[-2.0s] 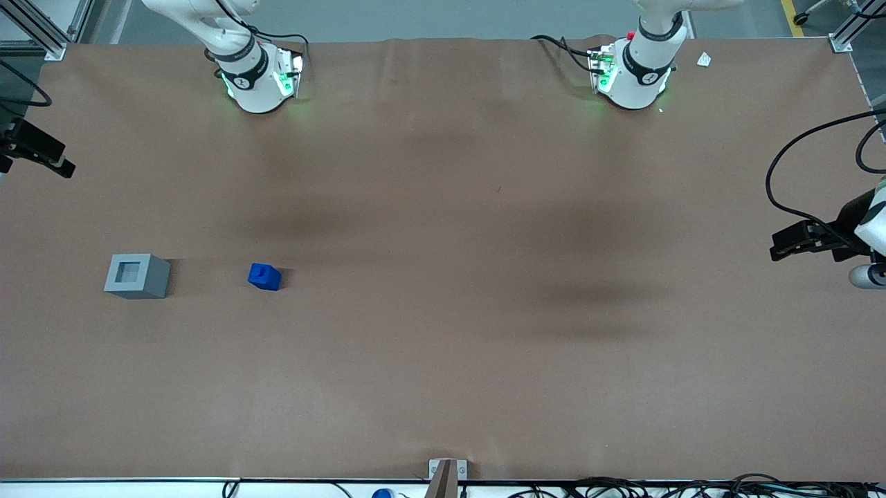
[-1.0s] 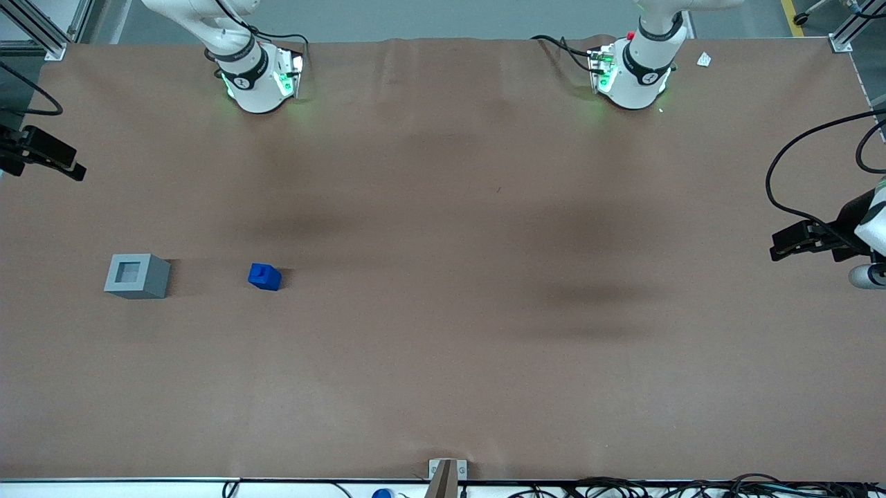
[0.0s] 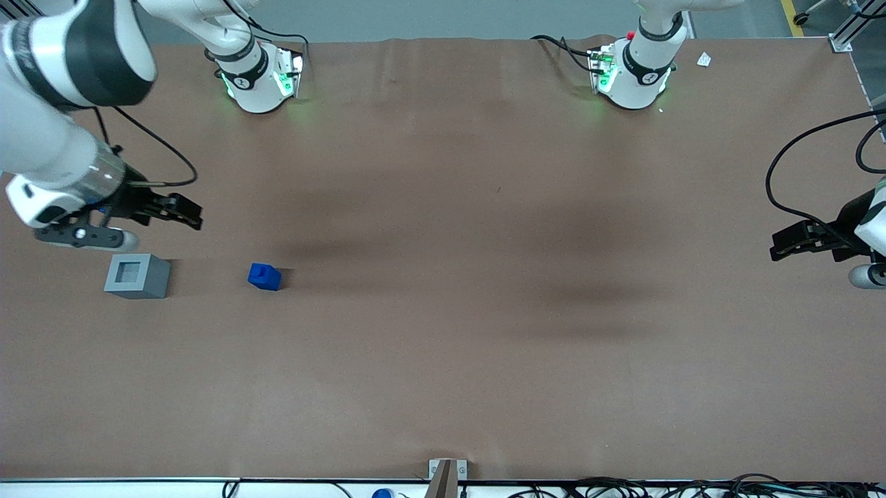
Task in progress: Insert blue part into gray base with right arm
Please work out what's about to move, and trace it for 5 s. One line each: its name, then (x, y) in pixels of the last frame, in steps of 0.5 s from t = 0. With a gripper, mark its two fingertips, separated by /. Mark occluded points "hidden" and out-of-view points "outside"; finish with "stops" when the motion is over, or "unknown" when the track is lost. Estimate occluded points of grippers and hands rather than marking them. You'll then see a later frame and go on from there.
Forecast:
blue part: (264, 277) (264, 277) (264, 277) (264, 277) (264, 277) (264, 277) (264, 277) (261, 274) (222, 277) (167, 277) (127, 271)
left gripper: (198, 228)/(201, 219) (226, 246)/(228, 237) (253, 264)/(256, 255) (269, 274)/(272, 264) (275, 277)/(277, 266) (279, 279)/(282, 268) (275, 277)/(278, 268) (270, 273)/(273, 264) (229, 277)/(232, 268) (173, 277)/(176, 266) (131, 271)/(133, 260)

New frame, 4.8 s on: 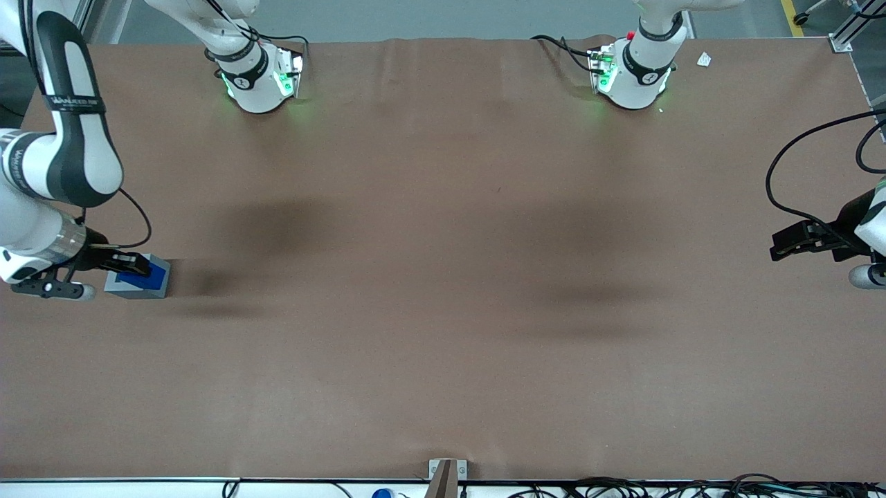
blue part: (141, 274) (111, 269) (104, 267) (106, 266) (116, 266) stops
left gripper: (145, 274)/(148, 263) (115, 268)/(116, 256) (108, 266)/(110, 255) (110, 264)/(112, 253) (120, 264)/(121, 254) stops

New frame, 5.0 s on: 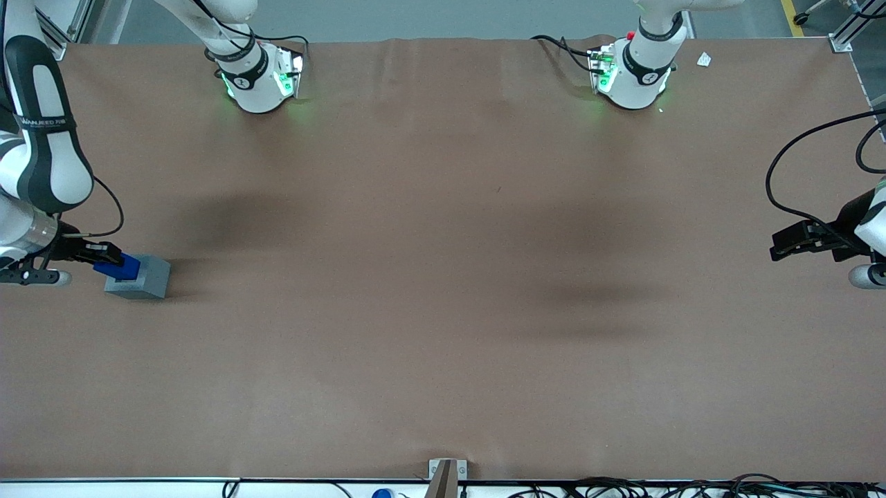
left gripper: (120, 264)/(122, 255) (120, 264)/(122, 255) (121, 265)/(122, 255) (121, 266)/(123, 255) (122, 267)/(123, 256) (126, 269)/(127, 257) (130, 270)/(131, 259) (136, 269)/(137, 258) (133, 267)/(133, 256) (130, 245)/(130, 231) (128, 219)/(128, 202)

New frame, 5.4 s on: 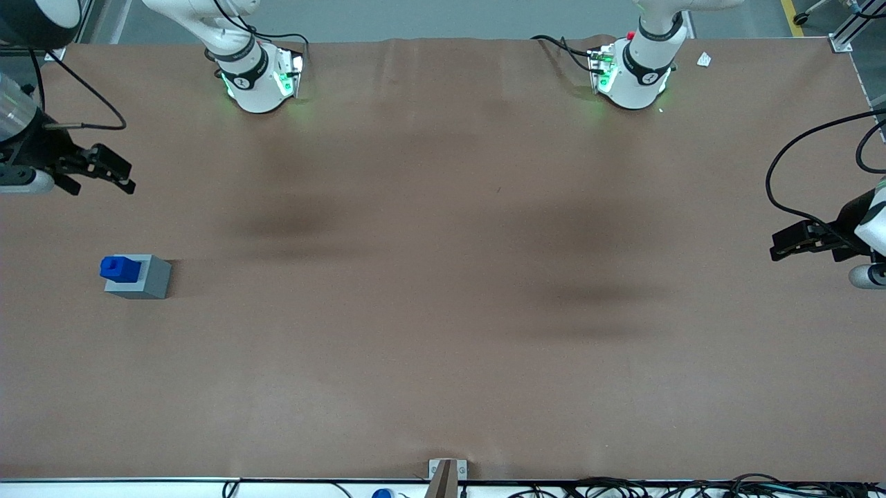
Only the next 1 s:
left gripper: (131, 192)/(131, 173) (124, 170)/(123, 148) (105, 164)/(105, 137)

